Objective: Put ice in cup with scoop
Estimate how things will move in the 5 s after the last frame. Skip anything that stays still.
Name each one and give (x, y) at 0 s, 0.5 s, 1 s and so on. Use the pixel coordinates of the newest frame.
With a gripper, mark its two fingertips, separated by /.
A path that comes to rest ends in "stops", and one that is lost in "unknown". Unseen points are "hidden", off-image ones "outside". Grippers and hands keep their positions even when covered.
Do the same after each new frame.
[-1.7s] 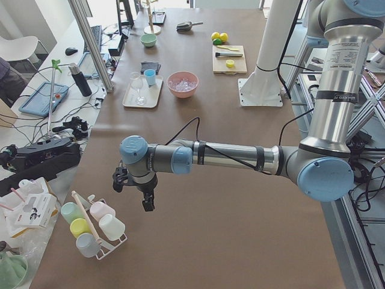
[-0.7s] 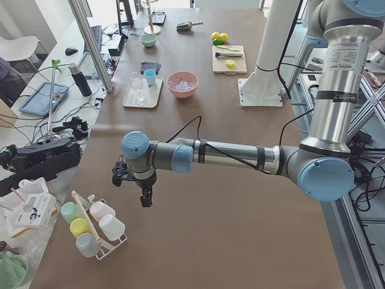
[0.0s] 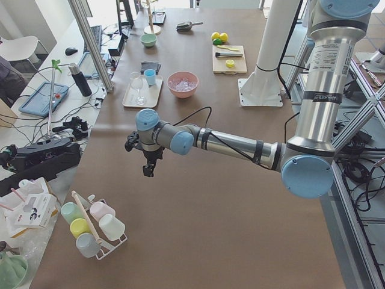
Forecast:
metal scoop: (186, 26) (186, 26) (186, 26) (186, 26) (186, 26) (186, 26) (185, 25) (180, 23) (172, 20) (171, 25) (176, 36)
robot's left gripper: (151, 177)/(160, 161) (156, 164)/(167, 153) (150, 153)/(165, 146) (152, 143)/(168, 137) (160, 127)/(175, 123) (171, 113)/(185, 112) (172, 108)/(186, 108) (169, 104)/(182, 105) (169, 103)/(182, 103) (170, 103)/(183, 102) (173, 101)/(186, 101)
robot's right gripper: (199, 11)/(201, 7) (199, 18)/(201, 14) (199, 25)/(201, 21) (200, 29)/(202, 25) (201, 31)/(203, 27) (202, 32)/(203, 29) (202, 32)/(202, 31) (196, 29)/(196, 28) (188, 23)/(188, 22) (188, 22)/(186, 21) (190, 31)/(188, 30)

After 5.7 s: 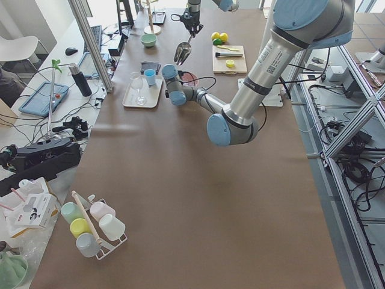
metal scoop: (183, 52) (183, 60) (184, 65) (185, 64) (184, 68) (183, 71) (182, 73) (181, 74) (181, 74) (181, 75) (178, 71)
robot's right gripper: (195, 41)/(193, 40) (195, 51)/(192, 50) (194, 53)/(191, 52) (196, 48)/(193, 47) (197, 53)/(194, 52) (193, 60)/(190, 59) (192, 64)/(189, 62) (191, 67)/(188, 66) (191, 70)/(188, 68) (193, 73)/(190, 72) (194, 72)/(192, 71)

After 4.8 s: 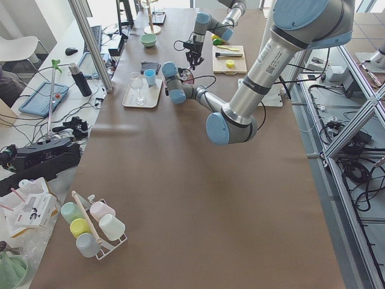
metal scoop: (181, 75) (174, 67) (168, 60) (162, 54) (161, 54) (160, 54) (159, 54) (159, 54) (164, 41) (171, 29) (179, 22)
robot's left gripper: (173, 98)/(187, 97) (173, 98)/(187, 97) (173, 100)/(186, 99) (170, 105)/(183, 103) (165, 105)/(179, 101) (156, 109)/(171, 104) (142, 134)/(156, 125) (141, 176)/(150, 161) (147, 219)/(156, 199) (154, 231)/(162, 209) (155, 232)/(163, 210)
robot's right gripper: (195, 73)/(192, 72) (192, 69)/(190, 68) (183, 57)/(182, 56) (180, 52)/(179, 51) (180, 49)/(179, 48) (175, 49)/(174, 47) (175, 48)/(173, 47) (175, 45)/(173, 44) (181, 35)/(179, 34) (188, 29)/(188, 28) (196, 27)/(196, 25)

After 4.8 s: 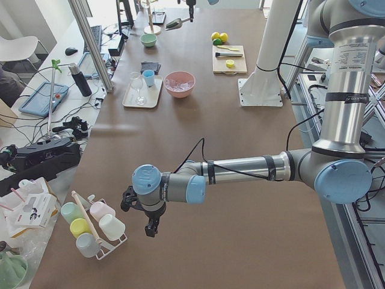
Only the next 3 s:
metal scoop: (176, 23) (181, 23) (183, 25) (184, 27) stops
robot's right gripper: (193, 27)/(193, 26) (198, 27)/(197, 26) (199, 29)/(199, 28) (200, 29)/(200, 25) (199, 23)/(199, 19) (201, 10)/(201, 5) (202, 7)/(202, 2)

